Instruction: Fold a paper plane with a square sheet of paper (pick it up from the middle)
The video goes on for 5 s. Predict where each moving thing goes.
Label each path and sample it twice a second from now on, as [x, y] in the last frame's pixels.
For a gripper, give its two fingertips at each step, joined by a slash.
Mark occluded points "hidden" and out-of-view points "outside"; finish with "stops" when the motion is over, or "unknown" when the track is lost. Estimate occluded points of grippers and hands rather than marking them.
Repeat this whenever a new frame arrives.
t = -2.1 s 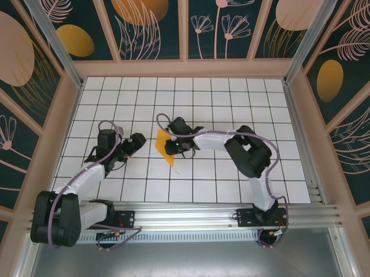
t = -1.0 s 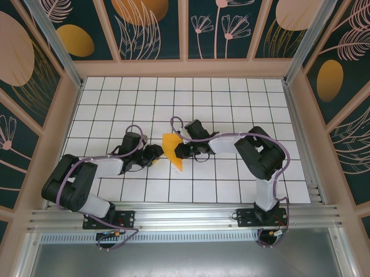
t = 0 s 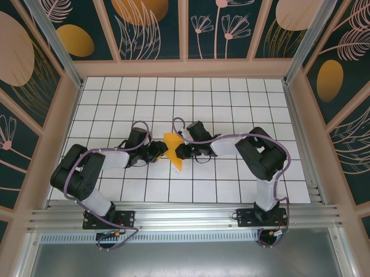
robot's left gripper: [164, 154]/[168, 150] [166, 152]/[168, 150] [167, 149]/[167, 149] [166, 146]/[166, 146] [167, 145]/[167, 145] [167, 145]/[168, 144] [167, 145]/[168, 144] [168, 145]/[168, 145] [168, 146]/[168, 145] [157, 141]/[163, 135] [152, 144]/[159, 138]
robot's right gripper: [177, 154]/[178, 154] [178, 154]/[179, 154] [181, 152]/[183, 152] [181, 145]/[189, 141] [174, 161]/[181, 156] [175, 158]/[176, 157] [181, 161]/[181, 161] [173, 157]/[178, 152] [174, 155]/[175, 153] [174, 155]/[174, 155] [172, 151]/[172, 151]

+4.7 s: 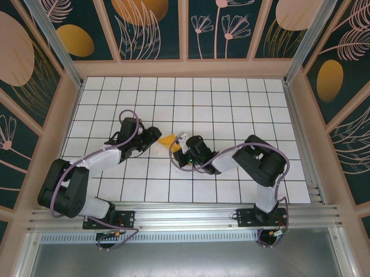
robot's left gripper: [153, 141]/[160, 134] [155, 144]/[160, 139] [163, 143]/[166, 140] [166, 143]/[169, 141] [171, 142]/[173, 140] [172, 143]/[174, 142] [172, 143]/[174, 142] [172, 143]/[174, 142] [172, 143]/[174, 142] [172, 143]/[174, 142] [173, 138]/[176, 136]
robot's right gripper: [175, 153]/[175, 153] [172, 152]/[172, 151] [174, 148]/[174, 148] [177, 148]/[177, 148] [177, 148]/[177, 148] [177, 148]/[177, 148] [177, 148]/[177, 148] [177, 148]/[177, 148] [177, 148]/[179, 149] [183, 153]/[183, 153] [185, 152]/[185, 152]

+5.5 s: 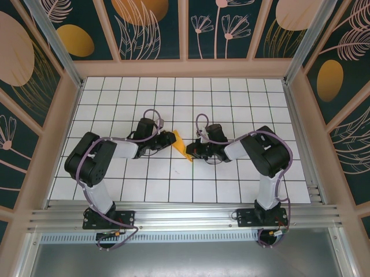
robot's right gripper: [185, 152]/[185, 152] [185, 152]/[185, 152] [185, 152]/[185, 152] [184, 152]/[186, 153] [187, 155]/[187, 155] [187, 155]/[188, 156] [189, 156]/[189, 156] [191, 159]/[191, 159] [182, 149]/[184, 149] [181, 155]/[182, 155] [182, 155]/[183, 155]

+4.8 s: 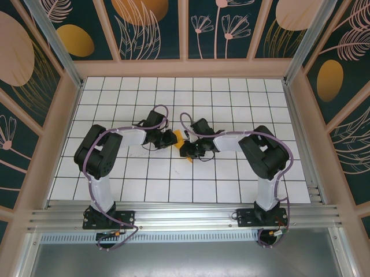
robot's left gripper: [173, 143]/[176, 142] [173, 144]/[176, 143] [173, 144]/[176, 143] [173, 144]/[176, 143] [174, 143]/[176, 142] [176, 141]/[178, 140] [180, 145]/[183, 144] [180, 147]/[182, 147] [180, 147]/[181, 146] [176, 138]/[178, 137] [172, 134]/[175, 133]
robot's right gripper: [181, 155]/[182, 155] [184, 157]/[185, 157] [189, 162]/[189, 162] [185, 150]/[186, 150] [184, 153]/[184, 153] stops

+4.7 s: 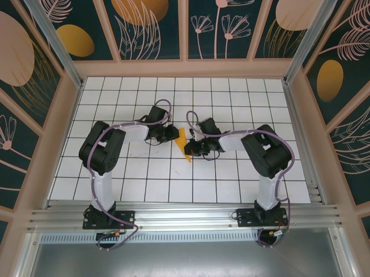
orange folded paper: [181, 142] [181, 142] [181, 142] [181, 142] [182, 142] [182, 142] [182, 142] [182, 142] [182, 142] [181, 143] [194, 134]
robot's left gripper: [175, 136]/[177, 136] [168, 128]/[171, 127] [161, 123]/[165, 122] [137, 116]/[155, 110] [143, 129]/[159, 123] [163, 141]/[178, 134] [175, 138]/[185, 132] [174, 143]/[181, 138] [175, 143]/[178, 141] [175, 140]/[175, 140] [187, 129]/[187, 129]
robot's right gripper: [185, 155]/[185, 155] [185, 155]/[185, 155] [185, 153]/[185, 153] [187, 135]/[194, 136] [210, 124]/[228, 128] [218, 130]/[235, 136] [218, 131]/[235, 137] [218, 131]/[235, 137] [218, 131]/[235, 137] [218, 131]/[235, 137] [217, 127]/[232, 133]

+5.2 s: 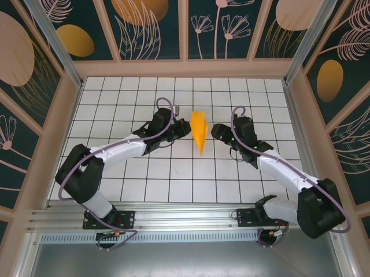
orange folded paper: [199, 130] [196, 146] [193, 150] [193, 151] [193, 152] [193, 152] [193, 144] [193, 128] [192, 122] stops
robot's left gripper: [190, 127]/[190, 127] [188, 143]/[188, 142] [184, 146]/[185, 146] [184, 147]/[184, 147] [184, 149]/[184, 148] [183, 150]/[183, 150] [170, 145]/[177, 142] [131, 136]/[148, 128] [126, 141]/[144, 132] [127, 142]/[145, 134] [126, 139]/[144, 130]
robot's right gripper: [215, 129]/[228, 134] [197, 145]/[206, 147] [190, 150]/[198, 151] [192, 152]/[200, 153] [192, 155]/[198, 156] [192, 155]/[196, 156] [195, 150]/[195, 150] [194, 128]/[195, 128] [195, 124]/[195, 124] [193, 124]/[195, 124] [187, 111]/[198, 113]

